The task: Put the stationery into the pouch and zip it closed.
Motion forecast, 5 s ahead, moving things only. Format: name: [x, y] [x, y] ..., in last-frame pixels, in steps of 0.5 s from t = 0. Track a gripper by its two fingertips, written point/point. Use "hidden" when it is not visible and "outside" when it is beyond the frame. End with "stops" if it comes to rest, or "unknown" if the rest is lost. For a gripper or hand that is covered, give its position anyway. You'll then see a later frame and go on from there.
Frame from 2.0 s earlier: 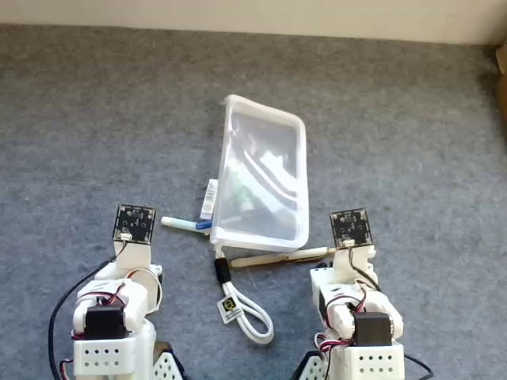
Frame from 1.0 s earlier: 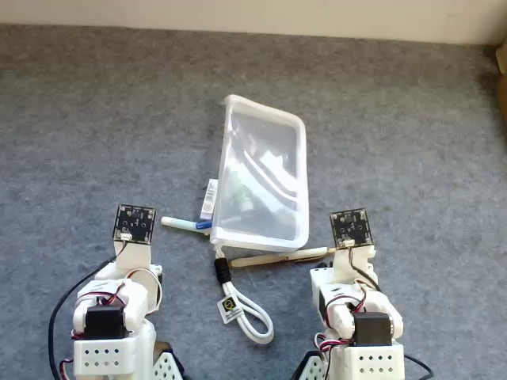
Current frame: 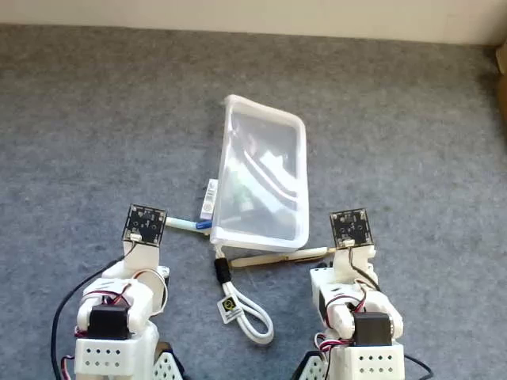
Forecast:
left gripper: [142, 268]/[148, 268] [143, 268]/[149, 268] [131, 260]/[138, 260] [123, 255]/[129, 255] [116, 253]/[123, 253] [111, 252]/[117, 252] [111, 252]/[117, 252] [111, 252]/[117, 252] [110, 252]/[116, 252] [113, 244]/[168, 234] [139, 242]/[202, 239]
right gripper: [322, 263]/[330, 262] [322, 263]/[330, 262] [320, 254]/[330, 252] [296, 255]/[309, 250] [256, 264]/[274, 253] [223, 272]/[245, 257] [222, 280]/[242, 267] [221, 287]/[239, 277] [221, 275]/[231, 268] [227, 253]/[235, 246] [229, 255]/[238, 248]

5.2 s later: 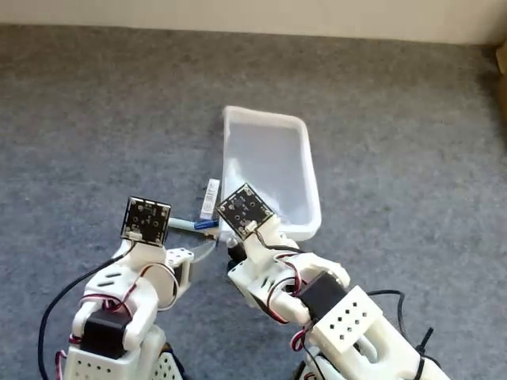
translucent zipper pouch: [270, 173] [272, 174] [272, 176] [272, 180] [272, 185] [266, 187] [242, 180] [225, 176] [223, 176] [226, 182] [218, 191]
left gripper: [150, 241]/[216, 241] [162, 239]/[229, 240] [177, 239]/[223, 239] [176, 239]/[222, 245] [175, 240]/[221, 250] [173, 237]/[211, 254] [167, 226]/[188, 232] [162, 218]/[172, 218] [161, 217]/[170, 217] [158, 217]/[168, 219] [149, 215]/[158, 217]
right gripper: [231, 256]/[239, 249] [233, 257]/[242, 251] [231, 272]/[240, 265] [228, 275]/[236, 268] [224, 277]/[233, 270] [227, 275]/[236, 268] [255, 255]/[265, 249] [283, 239]/[294, 234] [294, 233]/[305, 228] [279, 240]/[291, 232] [269, 245]/[286, 235]

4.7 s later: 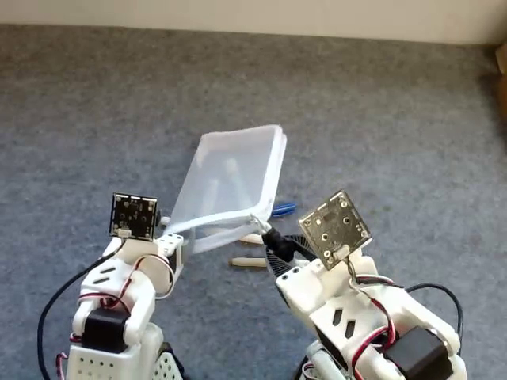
translucent zipper pouch: [227, 187] [211, 194] [188, 196] [173, 196] [161, 195] [139, 195] stops
blue and black marker: [246, 217] [246, 217] [246, 217] [246, 217] [246, 217] [246, 217] [246, 217] [246, 217] [246, 221] [248, 232] [254, 237]
left gripper: [157, 217]/[166, 220] [144, 213]/[153, 215] [124, 209]/[132, 211] [110, 206]/[118, 209] [96, 198]/[104, 199] [78, 192]/[86, 192] stops
right gripper: [269, 245]/[282, 236] [270, 246]/[288, 234] [275, 243]/[295, 230] [278, 233]/[299, 223] [277, 223]/[300, 217] [280, 217]/[303, 215] [273, 207]/[294, 215] [273, 203]/[291, 218] [278, 205]/[288, 217] [280, 211]/[288, 220] [282, 206]/[290, 214]

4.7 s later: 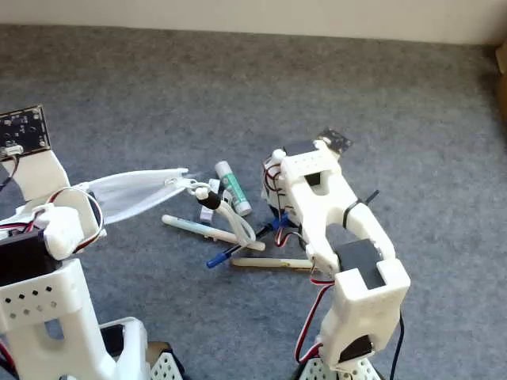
translucent zipper pouch: [133, 194] [138, 196] [144, 198] [143, 189] [146, 187] [144, 173] [143, 169] stops
blue and black marker: [250, 239] [256, 235] [263, 231] [272, 215] [264, 207] [243, 177] [193, 152] [161, 128] [149, 118] [151, 146] [148, 165]
left gripper: [73, 193]/[82, 192] [77, 195]/[86, 195] [82, 198]/[91, 197] [81, 189]/[90, 189] [85, 189]/[93, 188] [84, 176]/[93, 175] [82, 172]/[91, 171] stops
right gripper: [280, 214]/[288, 222] [283, 201]/[291, 208] [285, 188]/[295, 194] [296, 164]/[309, 168] [285, 153]/[304, 153] [261, 128]/[285, 122] [205, 105]/[232, 93] [164, 84]/[187, 71] [146, 80]/[166, 67] [145, 115]/[163, 103] [142, 144]/[159, 132]

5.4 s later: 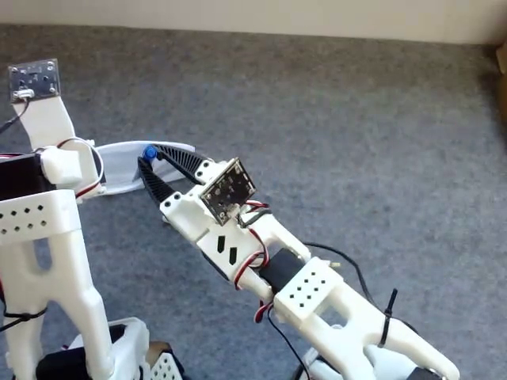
green and white glue stick: hidden hidden [234, 188] [234, 188] [234, 188] [234, 188] [237, 188] [243, 187] [251, 187] [254, 186] [254, 185]
right gripper: [139, 158]/[155, 146] [145, 161]/[161, 142] [181, 150]/[199, 135] [210, 134]/[228, 123] [218, 138]/[238, 129] [216, 163]/[237, 154] [221, 176]/[242, 166] [229, 177]/[248, 168] [238, 177]/[254, 170] [242, 175]/[256, 170] [242, 174]/[256, 169]

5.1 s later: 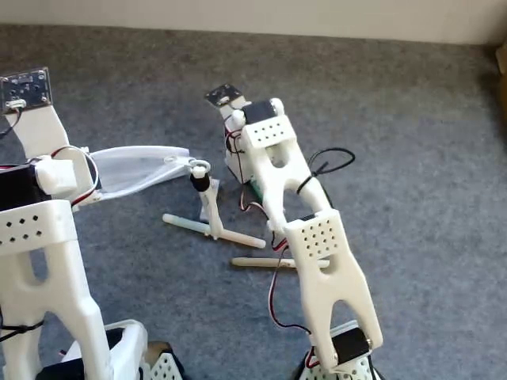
green and white glue stick: [254, 185] [254, 180] [255, 169] [263, 163] [261, 179] [252, 194] [243, 209] [236, 218] [233, 228] [227, 226] [204, 203]
right gripper: [242, 174]/[256, 169] [241, 168]/[255, 162] [242, 157]/[257, 151] [249, 147]/[265, 142] [246, 161]/[263, 156] [233, 173]/[251, 165] [220, 185]/[239, 173] [209, 191]/[230, 176] [202, 205]/[225, 187] [193, 207]/[218, 185] [173, 183]/[195, 162]

